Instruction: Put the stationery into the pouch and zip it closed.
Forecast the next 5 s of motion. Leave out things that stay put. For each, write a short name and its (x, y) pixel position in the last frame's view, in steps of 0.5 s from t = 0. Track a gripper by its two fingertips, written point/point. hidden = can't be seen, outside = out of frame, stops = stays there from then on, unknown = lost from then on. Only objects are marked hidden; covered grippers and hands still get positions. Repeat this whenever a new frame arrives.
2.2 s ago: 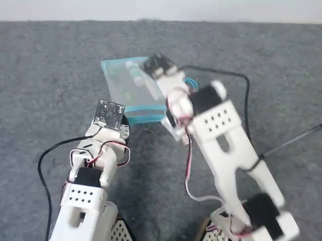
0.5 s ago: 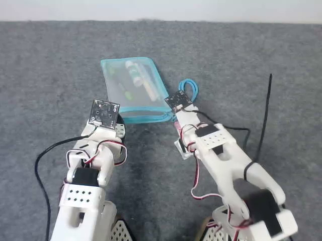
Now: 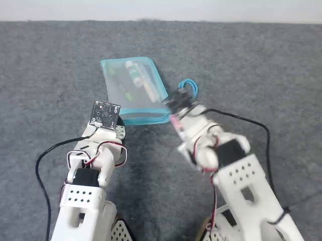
blue-trimmed mesh zipper pouch: (137, 91) (137, 91) (128, 89) (127, 89) (127, 89) (127, 89) (131, 89) (141, 92) (148, 94) stops
pink utility knife: (178, 126) (145, 130) (138, 98) (138, 97) (138, 96) (138, 96) (140, 96) (147, 99) (156, 103) (160, 105) (160, 105)
white and green glue stick: (134, 73) (134, 73) (121, 74) (120, 74) (120, 74) (120, 73) (126, 74) (140, 75) (150, 76) stops
green-capped marker: (121, 84) (121, 84) (113, 83) (112, 83) (112, 83) (112, 82) (118, 82) (130, 82) (139, 82) stops
cream white pen: (145, 82) (145, 82) (133, 81) (132, 81) (131, 81) (132, 80) (137, 81) (150, 83) (159, 85) stops
light blue pen: (150, 82) (150, 82) (137, 80) (136, 80) (136, 80) (136, 80) (141, 81) (154, 83) (164, 86) stops
left gripper: (114, 112)/(117, 113) (113, 111)/(116, 112) (114, 112)/(117, 113) (115, 113)/(118, 113) (114, 113)/(117, 113) (113, 112)/(116, 113) (113, 112)/(116, 113) (114, 113)/(117, 113) (122, 114)/(125, 115) stops
right gripper: (179, 131)/(185, 127) (147, 134)/(152, 129) (139, 105)/(145, 100) (154, 94)/(160, 90) (158, 97)/(165, 94) (159, 104)/(167, 100) (165, 109)/(172, 105) (175, 111)/(179, 108) (176, 120)/(180, 117) (174, 128)/(179, 124) (176, 128)/(184, 124)

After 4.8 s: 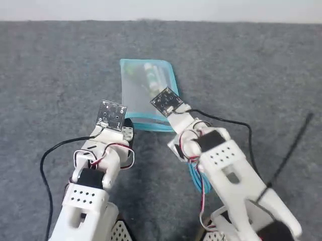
blue-trimmed mesh zipper pouch: (150, 95) (148, 95) (142, 92) (142, 92) (146, 94) (151, 95) (160, 102) (157, 101) (145, 96) stops
pink utility knife: (160, 105) (159, 104) (154, 101) (154, 101) (157, 103) (160, 104) (166, 111) (163, 110) (154, 106) stops
white and green glue stick: (151, 76) (149, 76) (139, 74) (140, 74) (146, 75) (153, 76) (171, 87) (167, 86) (149, 78) stops
green-capped marker: (140, 82) (138, 82) (131, 81) (132, 81) (137, 82) (142, 82) (159, 89) (156, 88) (139, 83) stops
cream white pen: (160, 87) (159, 86) (150, 83) (151, 83) (157, 85) (163, 87) (176, 98) (172, 96) (157, 87) stops
light blue pen: (166, 87) (163, 87) (155, 83) (155, 84) (161, 86) (167, 88) (180, 99) (177, 98) (163, 89) stops
left gripper: (123, 114)/(126, 115) (123, 114)/(126, 115) (122, 113)/(125, 114) (121, 113)/(124, 114) (122, 113)/(125, 114) (122, 113)/(125, 114) (121, 113)/(124, 114) (118, 113)/(121, 114) (114, 115)/(117, 115) stops
right gripper: (175, 130)/(181, 126) (177, 125)/(185, 120) (177, 116)/(181, 114) (175, 117)/(179, 115) (175, 121)/(179, 118) (175, 124)/(179, 122) (155, 137)/(158, 134) (151, 139)/(156, 135) (157, 133)/(165, 127) (158, 129)/(167, 122) (159, 125)/(169, 117)

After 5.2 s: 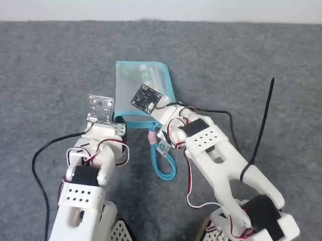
blue-trimmed mesh zipper pouch: (144, 95) (142, 94) (141, 94) (141, 93) (144, 93) (150, 93) (151, 84) (149, 90) (146, 91) (140, 89) (137, 88)
pink utility knife: (153, 104) (152, 102) (152, 101) (151, 99) (154, 98) (157, 98) (162, 90) (159, 96) (156, 98) (149, 98) (145, 99)
white and green glue stick: (146, 77) (146, 75) (142, 74) (142, 73) (147, 74) (154, 77) (160, 74) (160, 81) (159, 82) (155, 78) (153, 77)
green-capped marker: (136, 83) (136, 80) (133, 80) (133, 80) (138, 80) (145, 82) (151, 76) (150, 82) (147, 80) (144, 78) (142, 77)
cream white pen: (155, 86) (154, 85) (152, 84) (152, 82) (156, 83) (161, 85) (166, 82) (165, 88) (163, 89) (158, 87) (156, 86)
light blue pen: (160, 87) (159, 86) (156, 85) (156, 83) (160, 84) (166, 86) (169, 83) (168, 90) (167, 90) (163, 89) (160, 88)
left gripper: (115, 113)/(118, 113) (115, 112)/(118, 113) (119, 112)/(122, 113) (121, 112)/(124, 113) (123, 112)/(126, 113) (118, 109)/(128, 110) (124, 116)/(141, 119) (140, 118)/(159, 126) (138, 120)/(145, 123) (126, 117)/(130, 118) (123, 116)/(126, 117)
right gripper: (159, 123)/(170, 115) (161, 118)/(167, 115) (160, 116)/(163, 113) (160, 113)/(163, 110) (163, 111)/(166, 108) (167, 110)/(170, 107) (169, 101)/(173, 98) (168, 107)/(171, 104) (163, 112)/(167, 109) (168, 117)/(174, 112) (158, 123)/(169, 112)

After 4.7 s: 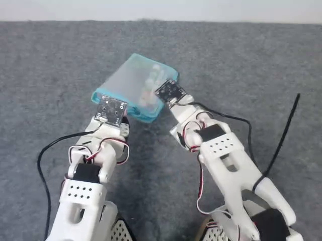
blue-trimmed mesh zipper pouch: (137, 88) (137, 88) (137, 89) (145, 87) (163, 85) (180, 87) (186, 94) (186, 104) (187, 119) (193, 119) (193, 124)
pink utility knife: (145, 98) (144, 99) (144, 100) (151, 97) (168, 93) (186, 95) (192, 102) (193, 114) (194, 133) (201, 134) (201, 145)
white and green glue stick: (153, 76) (153, 77) (153, 77) (157, 75) (170, 71) (186, 72) (195, 79) (197, 90) (197, 103) stops
green-capped marker: (142, 77) (142, 77) (141, 77) (146, 76) (159, 74) (176, 74) (184, 81) (185, 90) (184, 103) (186, 103) (187, 108)
cream white pen: (156, 86) (156, 87) (156, 87) (161, 85) (176, 81) (193, 82) (201, 89) (202, 100) (203, 114) (207, 111) (206, 116)
light blue pen: (160, 88) (160, 89) (161, 89) (166, 87) (181, 83) (198, 84) (205, 91) (207, 102) (208, 116) (212, 113) (211, 118)
left gripper: (121, 115)/(124, 116) (125, 116)/(128, 117) (125, 116)/(128, 117) (121, 115)/(124, 116) (114, 114)/(117, 115) (114, 114)/(117, 115) (112, 115)/(128, 119) (107, 115)/(135, 121) (107, 115)/(136, 120) (112, 121)/(142, 125) (123, 123)/(152, 129)
right gripper: (171, 118)/(179, 112) (150, 126)/(162, 112) (141, 119)/(156, 101) (151, 114)/(159, 108) (177, 112)/(181, 109) (197, 114)/(200, 112) (199, 122)/(202, 119) (195, 133)/(199, 130) (190, 146)/(194, 143) (194, 144)/(218, 132) (198, 138)/(233, 121)

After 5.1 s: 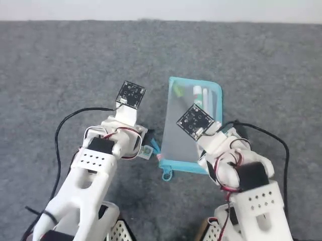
left gripper: (126, 124)/(154, 130) (123, 122)/(151, 128) (113, 115)/(137, 118) (114, 117)/(133, 120) (110, 126)/(122, 128) (106, 135)/(110, 136) (111, 137)/(114, 138) stops
right gripper: (199, 137)/(235, 119) (224, 133)/(250, 125) (237, 138)/(249, 135) (240, 143)/(247, 141) (242, 147)/(248, 146) (245, 152)/(249, 152) (262, 152)/(266, 152) stops

